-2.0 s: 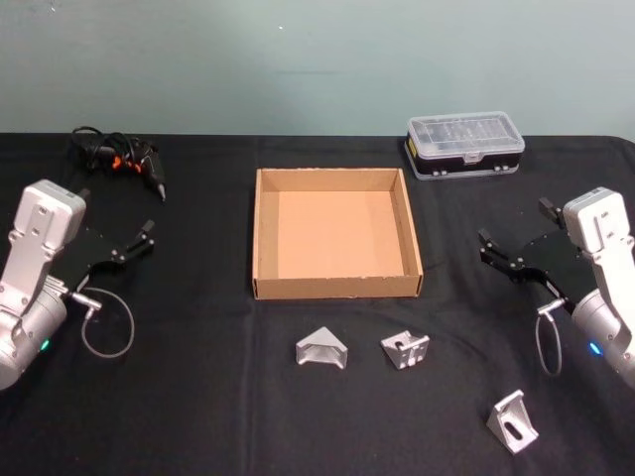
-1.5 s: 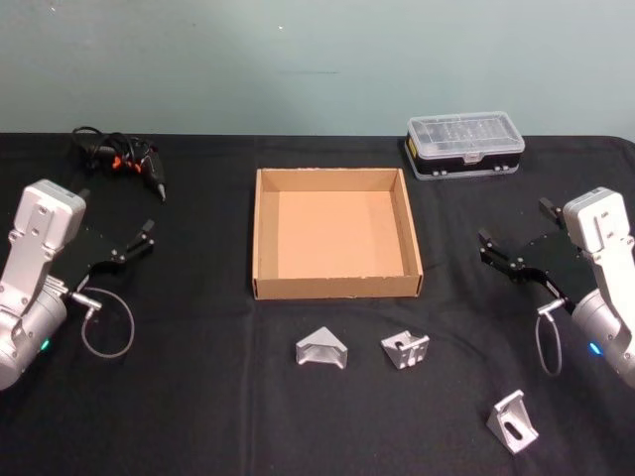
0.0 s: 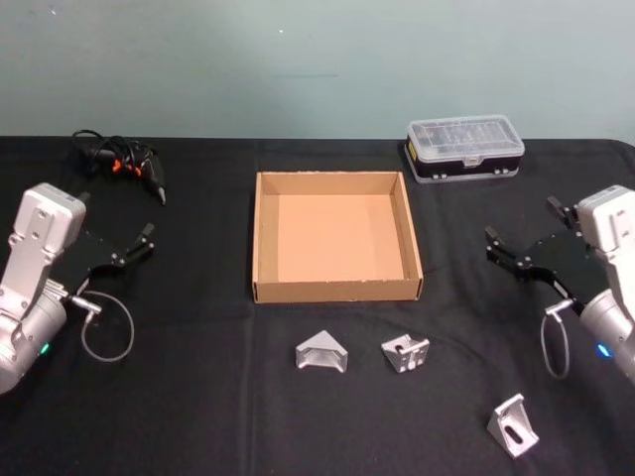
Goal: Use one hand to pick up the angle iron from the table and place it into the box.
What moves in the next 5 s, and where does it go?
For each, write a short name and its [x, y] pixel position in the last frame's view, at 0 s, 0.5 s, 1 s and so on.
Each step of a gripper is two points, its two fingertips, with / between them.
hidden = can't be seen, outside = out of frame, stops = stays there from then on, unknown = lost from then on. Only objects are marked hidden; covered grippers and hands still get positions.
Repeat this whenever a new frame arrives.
silver angle bracket: [513, 424] [513, 424] [513, 424] [513, 424] [513, 424] [513, 424] [513, 424] [513, 424] [513, 424] [513, 423] [515, 409]
robot's right gripper: [492, 231]/[550, 202] [525, 222]/[585, 193] [545, 247]/[600, 214] [538, 314]/[588, 283] [514, 388]/[559, 351] [498, 416]/[542, 376] [491, 430]/[534, 389] [486, 430]/[529, 388] [483, 429]/[525, 386] [490, 423]/[520, 393] [494, 418]/[513, 397]

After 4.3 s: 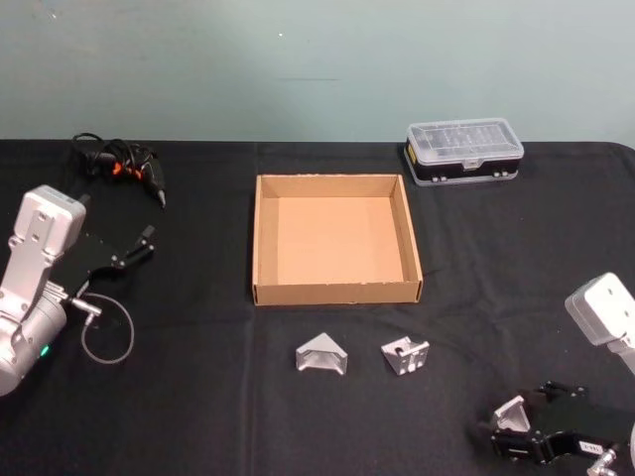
silver angle bracket: [513, 424] [514, 422] [517, 372] [494, 320] [453, 275] [411, 230] [385, 221] [380, 231] [384, 228] [384, 246] [384, 254]
robot's right gripper: [486, 427]/[523, 389] [494, 419]/[514, 398] [496, 391]/[516, 369] [478, 281]/[501, 260] [418, 224]/[440, 204] [384, 211]/[404, 192] [368, 222]/[387, 204] [362, 232]/[381, 215] [367, 235]/[385, 218] [363, 239]/[394, 212] [369, 223]/[412, 187]

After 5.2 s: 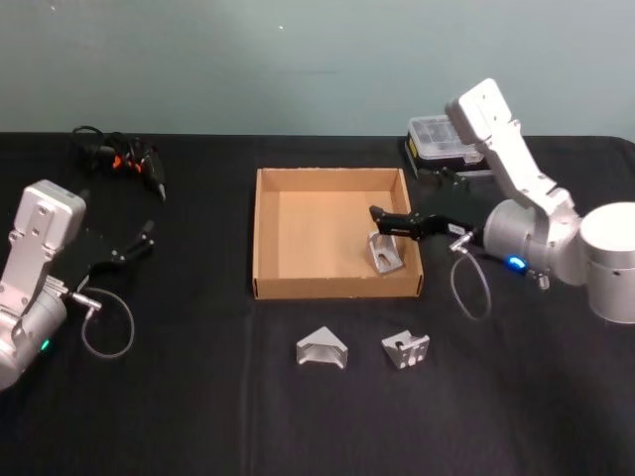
silver angle bracket: [406, 352] [406, 352] [406, 352] [406, 352] [406, 352] [406, 352] [406, 352] [406, 352] [408, 351] [403, 319] [379, 255]
robot's right gripper: [376, 215]/[421, 178] [400, 221]/[448, 180] [407, 293]/[454, 251] [413, 346]/[459, 305] [398, 367]/[443, 328] [394, 365]/[439, 326] [388, 362]/[432, 323] [390, 360]/[426, 327] [400, 353]/[421, 334] [400, 324]/[422, 303] [367, 246]/[390, 225]

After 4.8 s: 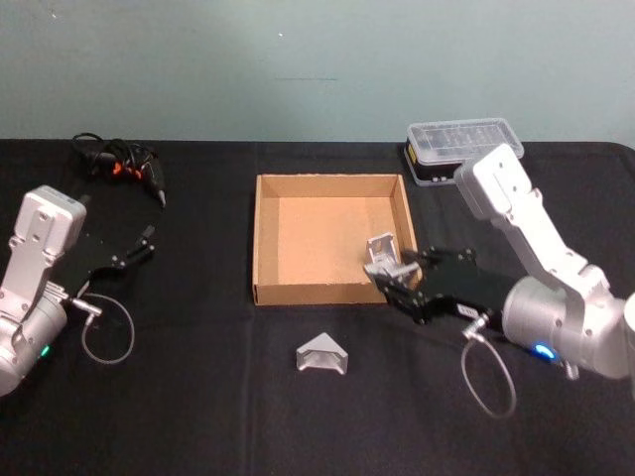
silver angle bracket: [392, 276] [360, 225] [339, 238] [334, 243] [335, 246] [333, 265] stops
robot's right gripper: [383, 276]/[405, 255] [350, 229]/[371, 209] [329, 241]/[348, 222] [325, 247]/[344, 229] [327, 250]/[345, 232] [324, 258]/[356, 226] [330, 242]/[371, 204] [352, 234]/[397, 195] [359, 263]/[405, 220] [352, 336]/[393, 288] [340, 362]/[378, 313]

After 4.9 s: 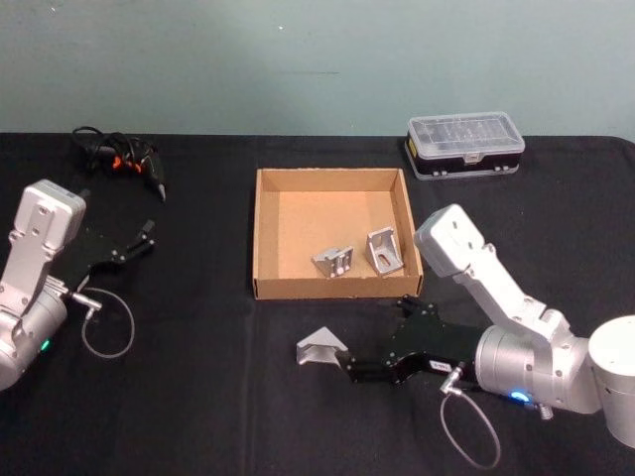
silver angle bracket: [321, 351] [321, 351] [321, 351] [321, 351] [322, 351] [322, 350] [337, 315] [367, 248] [359, 209] [329, 214] [319, 220]
robot's right gripper: [342, 360]/[381, 311] [331, 370]/[369, 321] [328, 374]/[366, 327] [326, 373]/[359, 333] [335, 362]/[351, 343] [345, 357]/[349, 353] [353, 335]/[356, 331] [402, 248]/[405, 244] [381, 209]/[385, 205] [344, 219]/[347, 215] [337, 219]/[340, 215]

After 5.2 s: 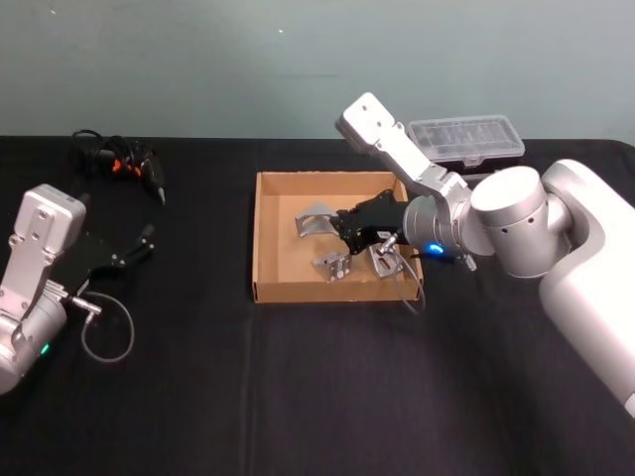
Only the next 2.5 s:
silver angle bracket: [317, 220] [325, 220] [329, 227] stops
robot's right gripper: [337, 220]/[340, 216] [343, 222]/[346, 219] [341, 226]/[354, 212] [341, 214]/[376, 183] [379, 214]/[428, 172] [409, 229]/[461, 186]

